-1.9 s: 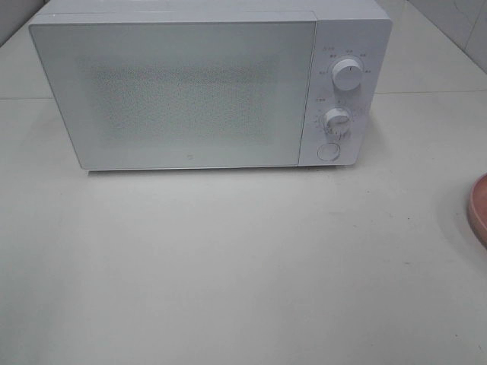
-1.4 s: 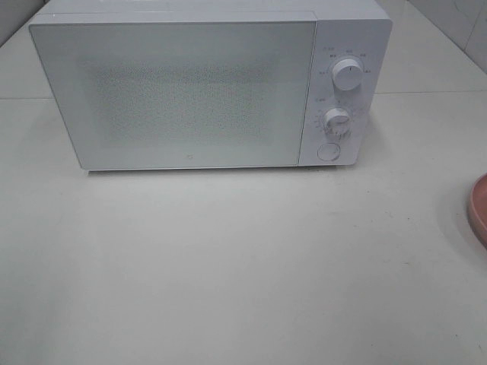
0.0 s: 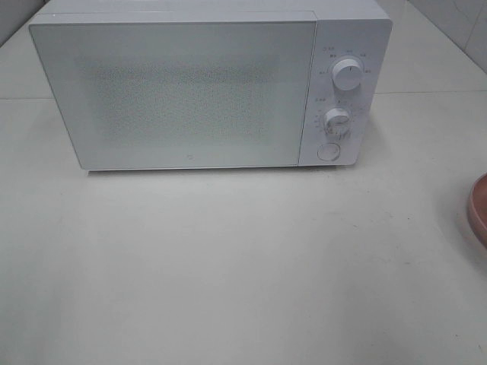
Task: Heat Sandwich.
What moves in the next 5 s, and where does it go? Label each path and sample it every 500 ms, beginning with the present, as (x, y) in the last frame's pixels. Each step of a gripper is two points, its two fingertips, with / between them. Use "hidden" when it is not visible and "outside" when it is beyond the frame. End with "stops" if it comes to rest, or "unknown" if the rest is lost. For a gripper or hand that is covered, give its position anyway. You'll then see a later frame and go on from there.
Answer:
black robot gripper: outside outside (411, 154)/(405, 120) (375, 190)/(383, 151) (356, 221)/(368, 185) (357, 217)/(369, 183) (367, 200)/(375, 188) (386, 178)/(385, 202) (394, 170)/(389, 206) (383, 183)/(383, 195) (363, 176)/(364, 184)

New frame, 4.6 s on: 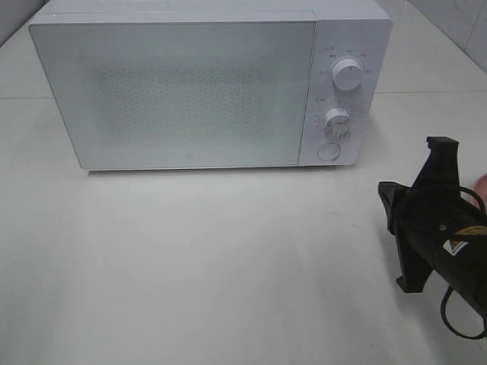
white microwave door: (181, 96) (181, 96) (181, 96) (181, 96) (181, 96) (180, 101) (157, 136) (125, 164) (114, 170) stops
black robot gripper: (380, 186)/(382, 193) (358, 174)/(360, 181) (336, 163)/(338, 170) (325, 153)/(326, 159) (325, 148)/(326, 154) (322, 149)/(323, 155) (322, 149)/(323, 154) (322, 149)/(324, 154) (326, 160)/(327, 165) (332, 178)/(331, 183) (339, 195)/(335, 201)

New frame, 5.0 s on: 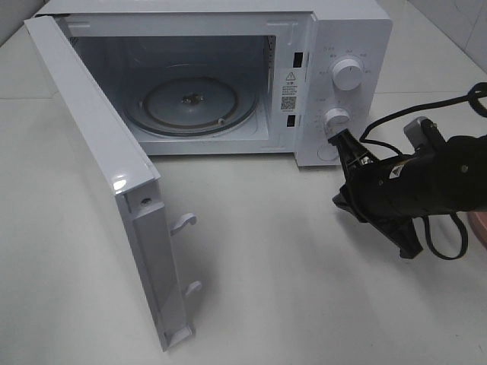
black robot gripper: (339, 195)/(335, 201) (366, 213)/(358, 206) (393, 231)/(380, 210) (421, 249)/(403, 215) (447, 240)/(438, 192) (466, 230)/(458, 185) (451, 237)/(468, 209) (464, 238)/(476, 213) (477, 239)/(484, 217) (484, 234)/(485, 216) (485, 224)/(485, 210)

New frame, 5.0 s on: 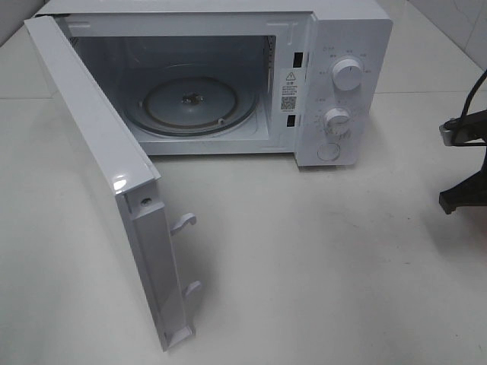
pink plate: hidden hidden hidden hidden (484, 214) (460, 213) (421, 211) (369, 202) (347, 194) (326, 185) (300, 177)
sandwich: hidden hidden hidden hidden hidden hidden (434, 194) (380, 188) (354, 179) (331, 169) (301, 161)
black robot gripper: (485, 224)/(485, 210) (485, 232)/(485, 218) (485, 247)/(485, 233) (485, 256)/(485, 241) (475, 258)/(477, 242) (453, 255)/(455, 240) (428, 252)/(430, 236) (396, 243)/(397, 227) (377, 234)/(379, 218) (361, 222)/(363, 207) (346, 210)/(348, 195)

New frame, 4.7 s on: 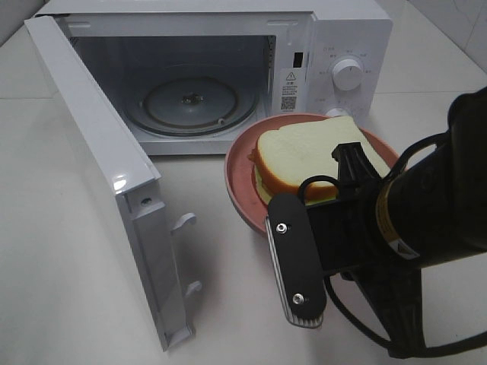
pink plate: (314, 181) (294, 176) (286, 177) (271, 167) (245, 151) (221, 138) (209, 132) (197, 125) (189, 114) (186, 104) (187, 99)
sandwich: (319, 165) (293, 160) (284, 161) (267, 153) (242, 138) (218, 126) (208, 121) (199, 113) (192, 102) (190, 93) (192, 88)
black robot gripper: (354, 217)/(355, 202) (343, 207)/(345, 192) (342, 204)/(344, 188) (326, 191)/(328, 176) (293, 171)/(295, 158) (260, 155)/(263, 143) (243, 149)/(245, 138) (227, 141)/(229, 130) (214, 131)/(217, 120) (206, 122)/(208, 112) (205, 119)/(207, 109)

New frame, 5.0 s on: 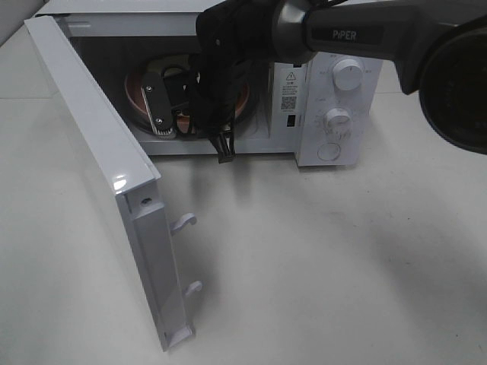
black robot gripper: (205, 119)/(207, 109) (206, 131)/(208, 103) (209, 137)/(211, 99) (221, 142)/(224, 100) (246, 156)/(250, 108) (275, 173)/(279, 118) (308, 208)/(314, 144) (371, 252)/(386, 179) outside outside outside

